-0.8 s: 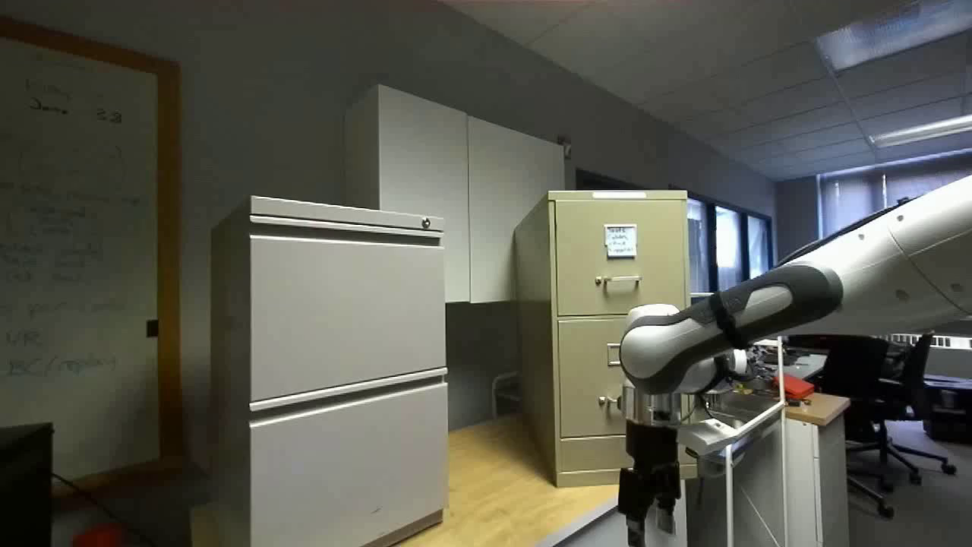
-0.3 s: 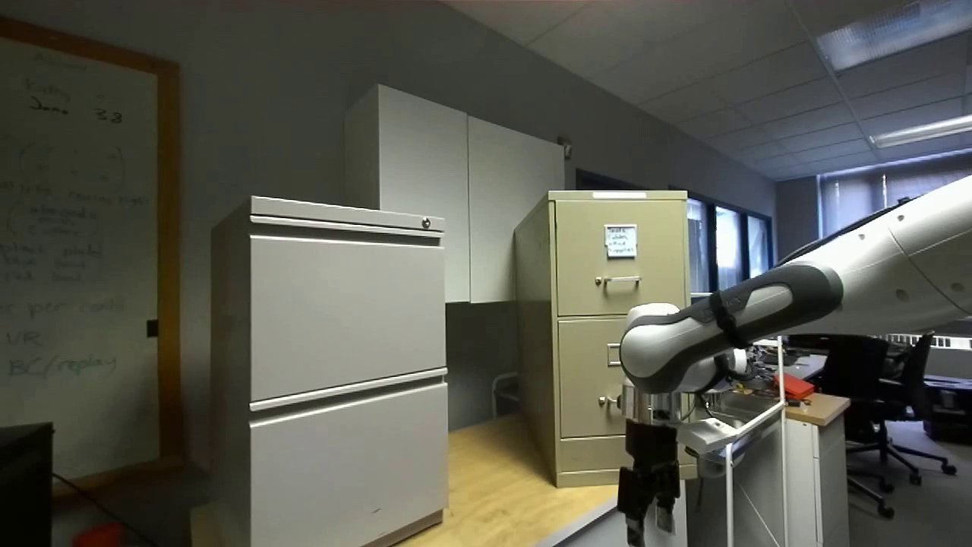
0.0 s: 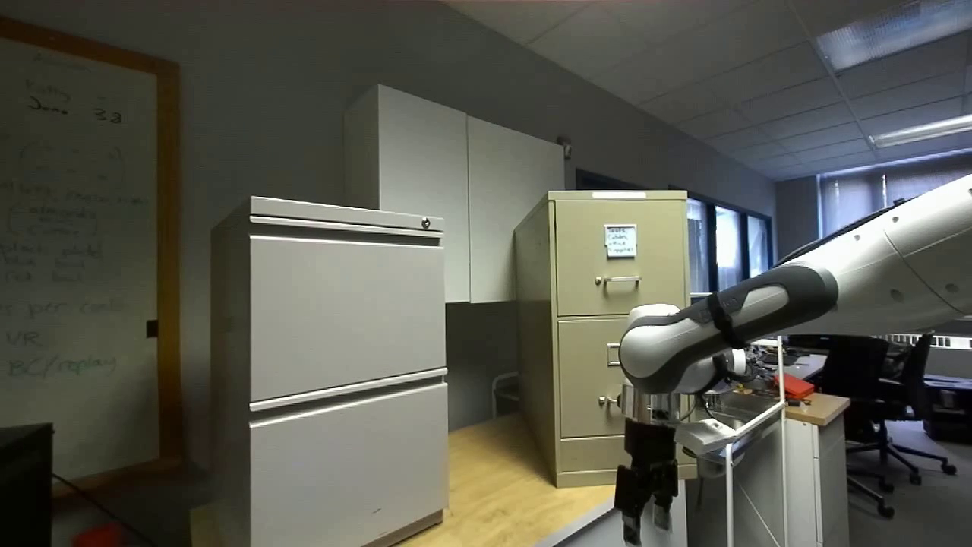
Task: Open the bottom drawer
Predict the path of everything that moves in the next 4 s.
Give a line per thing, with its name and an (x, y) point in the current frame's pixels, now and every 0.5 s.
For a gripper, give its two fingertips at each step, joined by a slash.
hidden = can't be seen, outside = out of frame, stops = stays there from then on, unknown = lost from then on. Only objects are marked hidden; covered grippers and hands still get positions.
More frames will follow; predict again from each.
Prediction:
gripper: (661, 526)/(634, 540) (636, 474)/(607, 480) (630, 429)/(603, 420) (639, 418)/(617, 401) (649, 409)/(630, 388) (653, 413)/(636, 390) (652, 408)/(637, 384) (642, 423)/(625, 399) (637, 419)/(624, 401)

